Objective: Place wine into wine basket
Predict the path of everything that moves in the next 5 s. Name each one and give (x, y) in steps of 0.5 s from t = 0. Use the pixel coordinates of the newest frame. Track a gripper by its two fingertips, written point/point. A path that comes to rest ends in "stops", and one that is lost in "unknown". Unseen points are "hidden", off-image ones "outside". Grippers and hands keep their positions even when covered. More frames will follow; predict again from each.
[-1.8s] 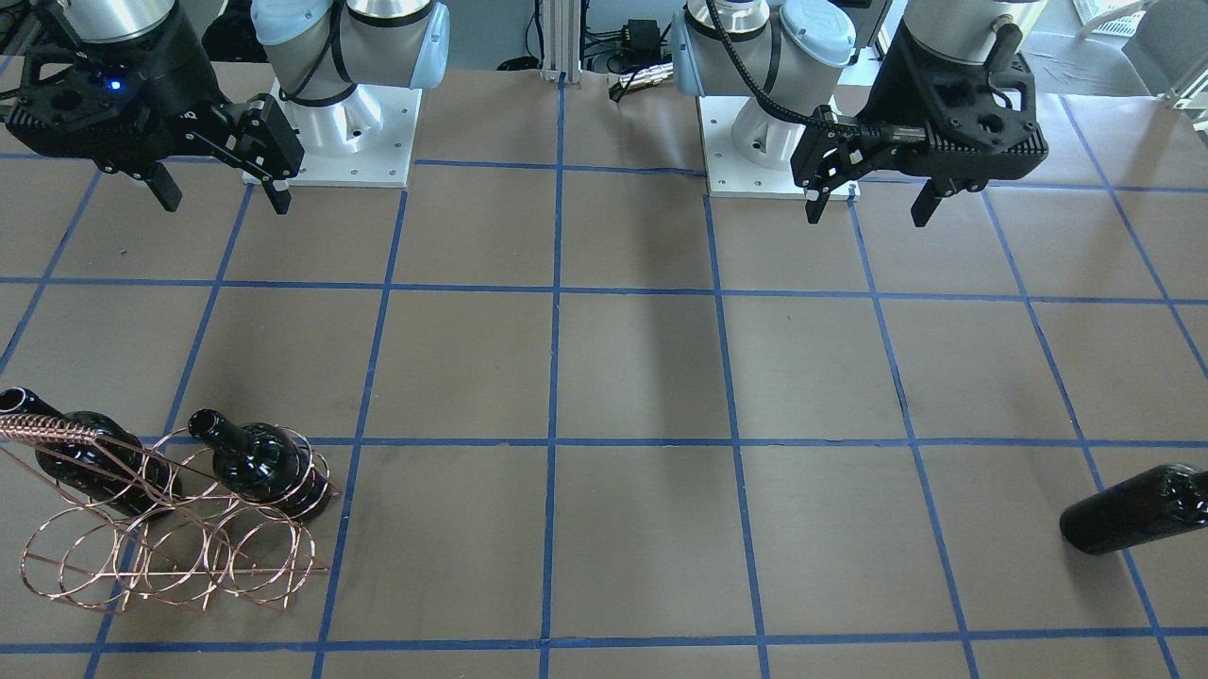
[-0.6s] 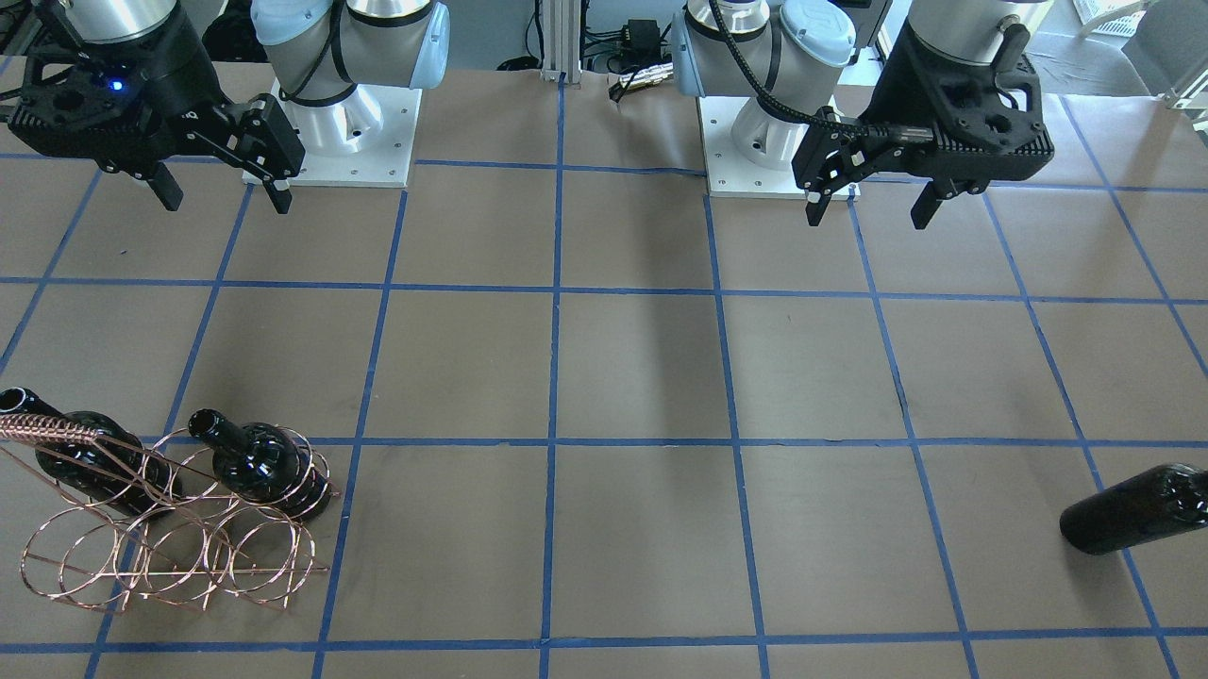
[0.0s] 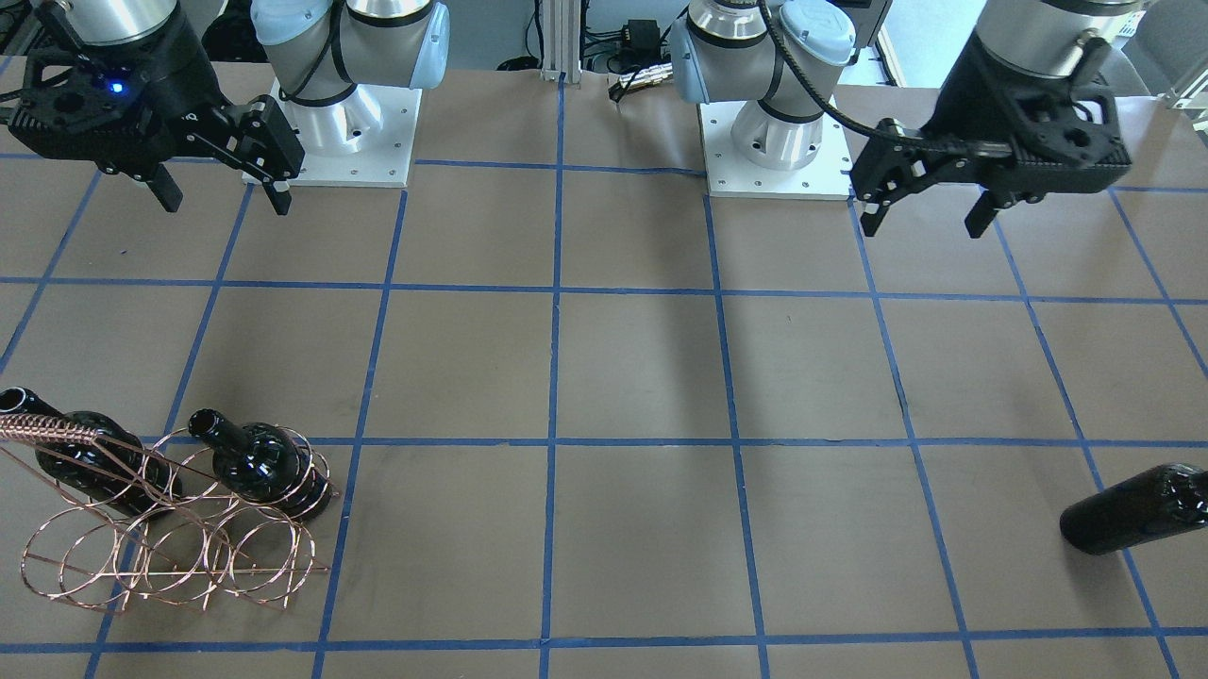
robot's left gripper: (966, 231)/(871, 230) (1128, 258)/(1040, 260) outside/(1124, 332) outside outside outside outside/(1206, 476) outside outside outside outside

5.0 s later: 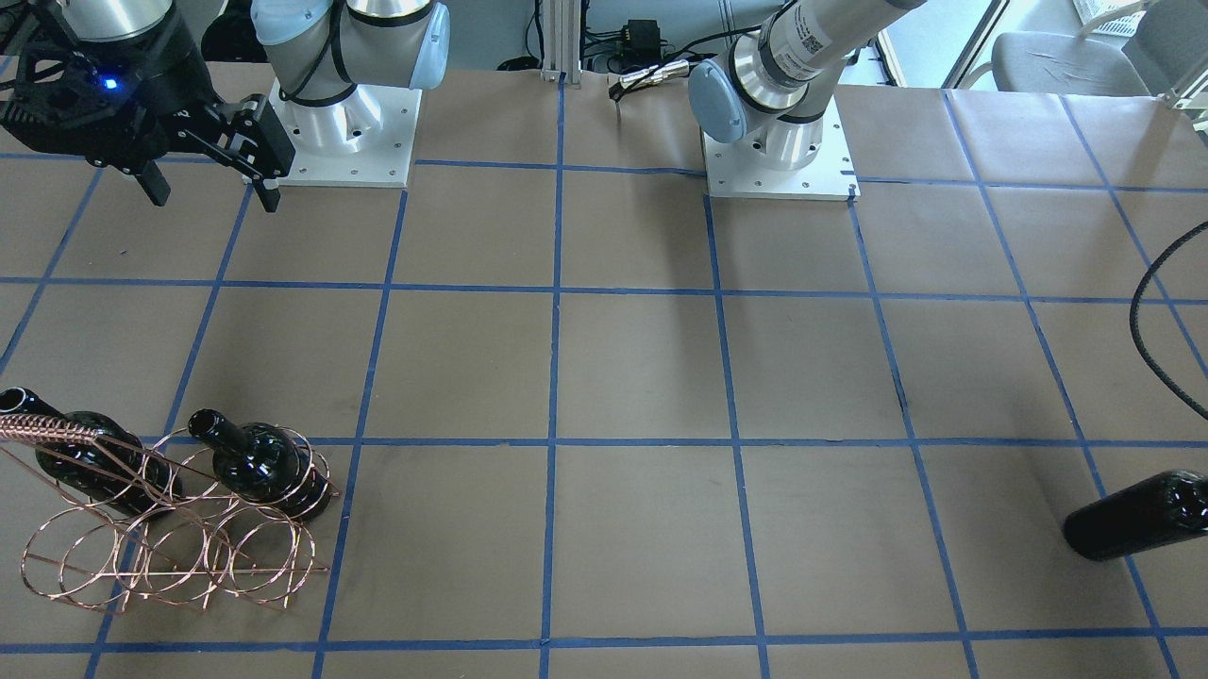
dark wine bottle: (1148, 513) (1085, 505) (909, 456) (822, 411) (768, 368) (726, 335) (723, 334) (720, 329) stops
robot's left gripper: outside (1206, 482)/(1176, 482) (1007, 428)/(977, 432) (815, 346)/(786, 347) (768, 299)/(740, 300) (767, 305)/(740, 307) (763, 306)/(736, 307) (770, 303)/(731, 305) (817, 270)/(734, 274) (959, 251)/(868, 258) (1071, 243)/(982, 253)
robot's right gripper: (272, 205)/(169, 197) (275, 205)/(173, 198) (279, 206)/(178, 200) (281, 207)/(181, 201) (281, 208)/(181, 201) (281, 212)/(181, 205) (287, 212)/(183, 207) (341, 242)/(234, 239) (522, 273)/(425, 267) (587, 279)/(497, 272) (663, 282)/(573, 277)

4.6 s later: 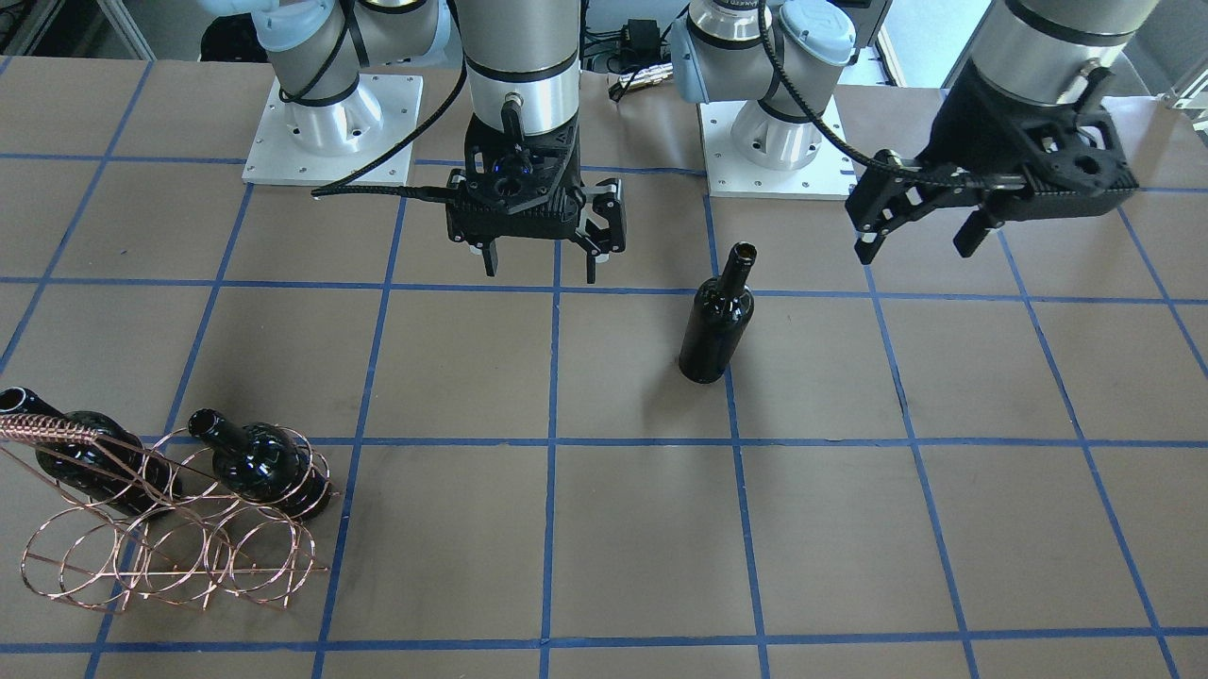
dark wine bottle: (719, 324) (719, 324) (719, 324) (719, 324) (719, 324) (717, 324) (699, 330) (590, 336) (433, 341) (309, 346) (185, 350)
robot's left gripper: (993, 251)/(903, 259) (1086, 236)/(997, 248) (1106, 220)/(1017, 235) (1103, 219)/(1014, 234) (1095, 222)/(1008, 236) (1092, 223)/(1005, 236) (1091, 223)/(1004, 236) (1064, 225)/(974, 235) (956, 226)/(865, 229) (916, 223)/(828, 226) (883, 220)/(793, 221)
robot's right gripper: (595, 282)/(505, 275) (701, 280)/(611, 275) (757, 279)/(674, 273) (763, 286)/(685, 282) (763, 290)/(690, 288) (743, 289)/(716, 289) (737, 287)/(710, 288) (613, 287)/(583, 289) (435, 303)/(401, 304) (290, 308)/(252, 311) (166, 298)/(124, 302)

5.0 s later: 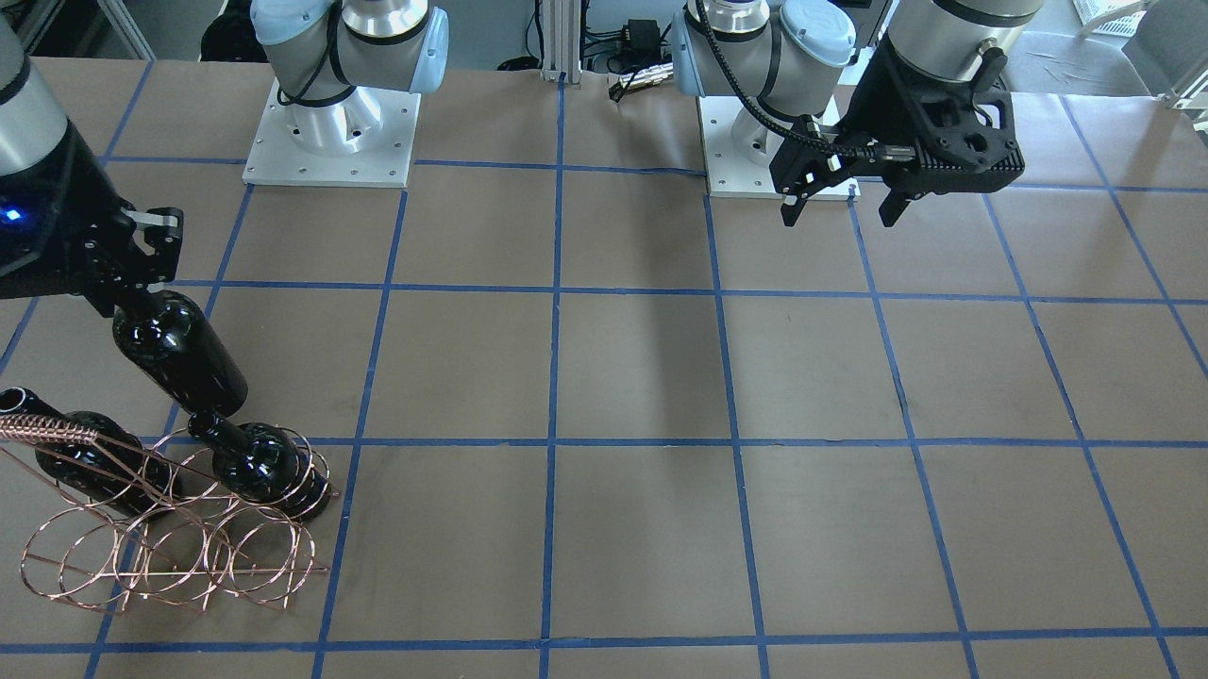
dark wine bottle: (174, 351) (162, 377) (150, 403) (139, 430) (149, 449) (157, 457) (165, 461) (163, 457) stops
robot's right gripper: (159, 298)/(117, 302) (107, 335)/(62, 339) (97, 376)/(52, 382) (82, 381)/(38, 387) (99, 406)/(58, 412) (125, 447)/(86, 454) (133, 451)/(87, 459) (153, 428)/(43, 447) (173, 349)/(59, 362) (220, 260)/(111, 260) (242, 242)/(136, 233)

